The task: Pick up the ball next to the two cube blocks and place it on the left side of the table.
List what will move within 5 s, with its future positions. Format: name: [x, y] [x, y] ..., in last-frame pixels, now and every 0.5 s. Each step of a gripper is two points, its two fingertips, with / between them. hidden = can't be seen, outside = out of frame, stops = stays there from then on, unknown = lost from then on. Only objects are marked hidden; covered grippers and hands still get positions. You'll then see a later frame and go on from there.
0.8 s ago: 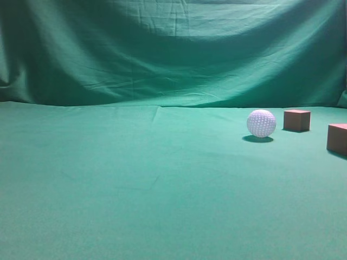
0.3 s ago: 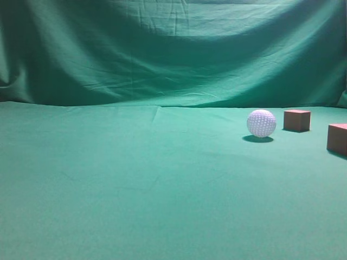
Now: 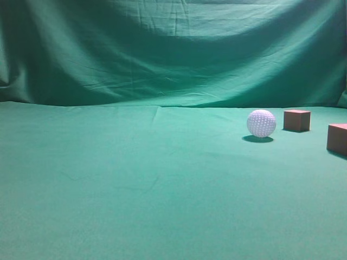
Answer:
white dimpled ball: [261, 123] [261, 123] [261, 123] [261, 123] [261, 123] [261, 123] [261, 123] [257, 118] [235, 93] [183, 53] [42, 44]
black robot gripper: outside outside outside outside outside outside outside [240, 82]/[289, 89] [219, 78]/[255, 86] [167, 55]/[194, 65] [26, 49]/[56, 57]

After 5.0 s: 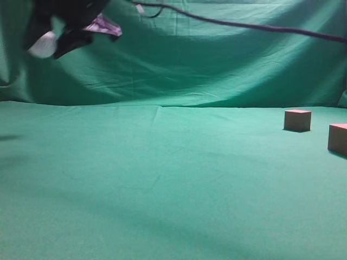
white dimpled ball: [42, 44] [13, 99] [10, 113] [9, 118] stops
black robot gripper: [26, 49]/[56, 57] [0, 102]/[26, 108] [0, 101]/[34, 116] [9, 29]/[40, 38] outside outside outside outside outside outside outside

